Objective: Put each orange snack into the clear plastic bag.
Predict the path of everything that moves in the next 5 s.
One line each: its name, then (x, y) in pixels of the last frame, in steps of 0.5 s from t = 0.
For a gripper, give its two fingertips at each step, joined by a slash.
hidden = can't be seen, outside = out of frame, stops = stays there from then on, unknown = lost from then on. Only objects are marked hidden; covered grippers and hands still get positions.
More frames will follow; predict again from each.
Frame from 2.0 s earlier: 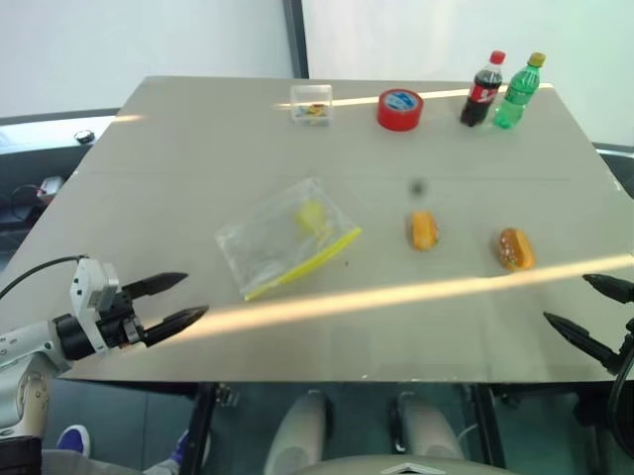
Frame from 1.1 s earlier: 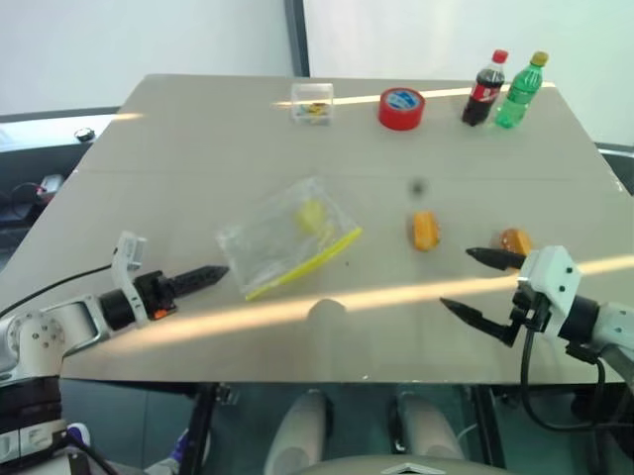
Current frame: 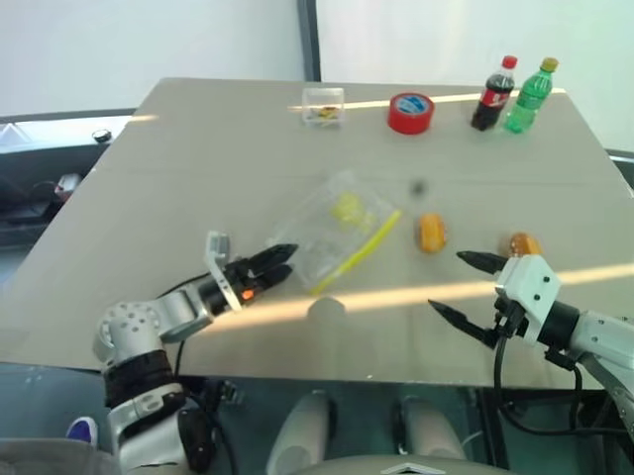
clear plastic bag with yellow zipper: (331, 232) (343, 222) (350, 213) (354, 202) (348, 190) (341, 178) (341, 168) (375, 174) (388, 173) (407, 183) (405, 183)
orange snack bun: (432, 233) (433, 233) (432, 233) (431, 232) (429, 232) (428, 231) hidden (415, 227) stops
orange snack bun with sprinkles: (525, 253) (526, 254) (525, 254) (525, 254) (522, 253) (519, 251) (513, 248) (512, 244) stops
left gripper: (297, 246)/(292, 269) (314, 234)/(307, 253) (323, 226)/(317, 238) (329, 212)/(326, 217) (326, 196)/(324, 201) (324, 181)/(321, 185) (321, 179)/(322, 185) (337, 178)/(349, 189) (348, 178)/(355, 185) (364, 180)/(368, 185) (356, 173)/(365, 185)
right gripper: (457, 253)/(428, 300) (451, 245)/(421, 291) (445, 235)/(414, 281) (434, 219)/(404, 261) (412, 204)/(393, 233) (391, 190)/(382, 206) (379, 174)/(376, 181) (379, 161)/(376, 166) (372, 154)/(371, 159) (371, 160)/(369, 165) (372, 161)/(371, 166)

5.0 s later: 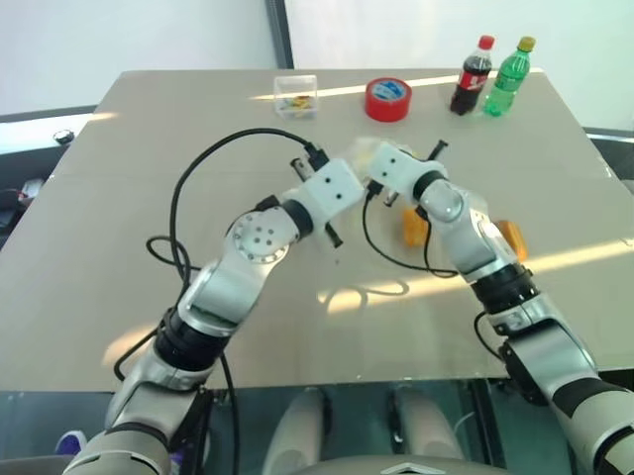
clear plastic bag with yellow zipper: (405, 183) (364, 175) (353, 180) (347, 182) (344, 185) (336, 190) (322, 188) (314, 190) (308, 189) (316, 179) (316, 178)
left gripper: (356, 173)/(365, 185) (335, 183)/(339, 188) (327, 194)/(329, 197) (323, 199)/(324, 202) (321, 199)/(322, 202) (320, 204)/(321, 208) (307, 214)/(308, 218) (297, 214)/(298, 218) (289, 213)/(290, 217) (293, 198)/(295, 202) (294, 197)/(296, 201)
right gripper: (372, 161)/(371, 166) (371, 177)/(368, 182) (370, 185)/(367, 189) (365, 195)/(362, 198) (363, 194)/(360, 197) (361, 197)/(358, 201) (360, 189)/(355, 201) (351, 182)/(343, 209) (346, 171)/(339, 217) (418, 212)/(390, 233) (421, 217)/(402, 229)

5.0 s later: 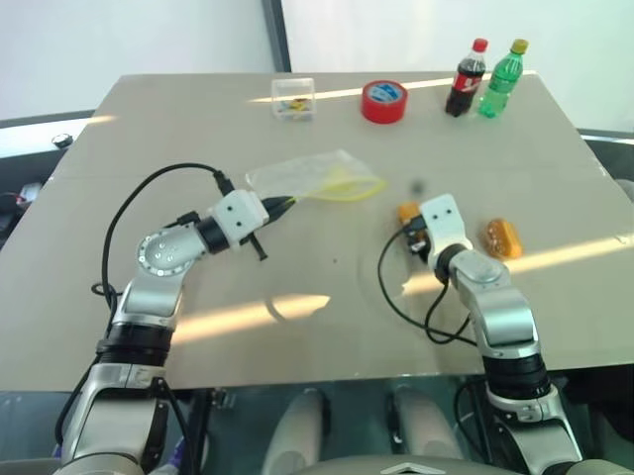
clear plastic bag with yellow zipper: (316, 178) (317, 187) (319, 198) (321, 201) (325, 198) (327, 196) (328, 196) (329, 197) (320, 198) (314, 209) (315, 211)
orange snack bun: (412, 221) (386, 211) (358, 201) (344, 200) (344, 204) (345, 207) (346, 207) (347, 208) (346, 205) (340, 204) (338, 209)
orange snack bun with sprinkles: (503, 238) (502, 238) (501, 238) (502, 238) (506, 241) (495, 241) (445, 234) (395, 228) (363, 221) (338, 210) (325, 214)
left gripper: (294, 197)/(296, 201) (299, 211)/(301, 215) (306, 228)/(308, 232) (307, 229)/(309, 233) (305, 214)/(307, 218) (303, 206)/(305, 210) (303, 205)/(305, 209) (303, 204)/(305, 208) (304, 220)/(306, 224) (305, 240)/(307, 245) (303, 237)/(305, 241)
right gripper: (421, 217)/(402, 229) (395, 208)/(380, 222) (368, 199)/(355, 215) (389, 203)/(374, 220) (474, 222)/(451, 234) (509, 234)/(484, 243) (457, 229)/(436, 242) (406, 224)/(388, 240) (372, 215)/(357, 233) (351, 205)/(336, 228) (349, 194)/(327, 232)

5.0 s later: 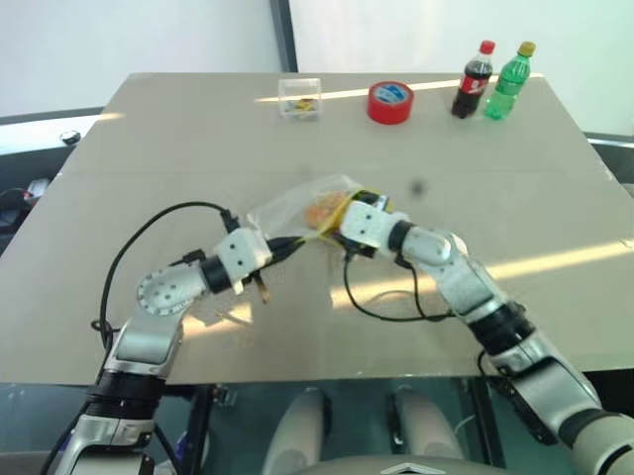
clear plastic bag with yellow zipper: (315, 211) (315, 209) (317, 209) (355, 183) (380, 166) (372, 225) stops
orange snack bun: (338, 209) (343, 210) (344, 210) (381, 186) (402, 171) (394, 222) hidden hidden hidden hidden hidden
orange snack bun with sprinkles: (325, 214) (327, 214) (329, 215) (358, 193) (377, 171) (371, 218) hidden hidden hidden hidden hidden
left gripper: (303, 237)/(305, 241) (300, 229)/(302, 233) (298, 224)/(300, 228) (303, 165)/(306, 170) (328, 148)/(331, 152) (321, 226)/(323, 230) (322, 222)/(323, 226) (323, 219)/(325, 224) (325, 217)/(326, 222) stops
right gripper: (349, 194)/(327, 232) (365, 198)/(355, 226) (375, 205)/(373, 215) (419, 134)/(417, 142) (453, 148)/(451, 157) (467, 242)/(445, 271) (421, 230)/(407, 256) (370, 215)/(362, 237) (329, 204)/(326, 222) (326, 212)/(326, 218) (332, 204)/(329, 228)

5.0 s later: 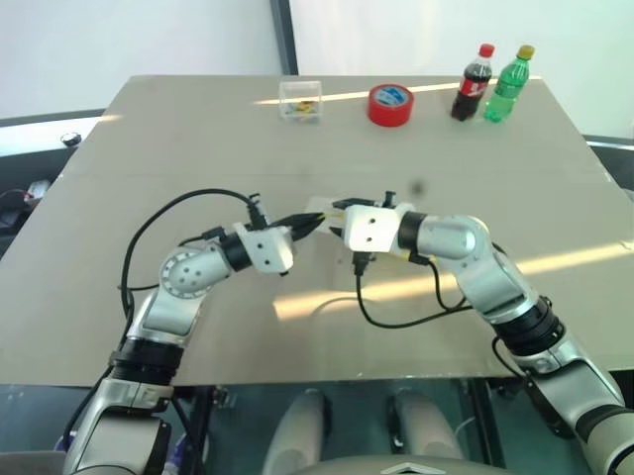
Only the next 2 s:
clear plastic bag with yellow zipper: (371, 228) (371, 228) (371, 228) (371, 222) (363, 200)
orange snack bun: hidden hidden hidden (384, 228) (384, 212)
orange snack bun with sprinkles: hidden hidden hidden (362, 223) (358, 210)
left gripper: (324, 213)/(325, 218) (324, 213)/(325, 218) (325, 212)/(326, 217) (319, 199)/(322, 203) (310, 173)/(313, 178)
right gripper: (332, 204)/(329, 228) (332, 211)/(332, 218) (333, 210)/(333, 218) (396, 214)/(394, 222) (426, 186)/(423, 193)

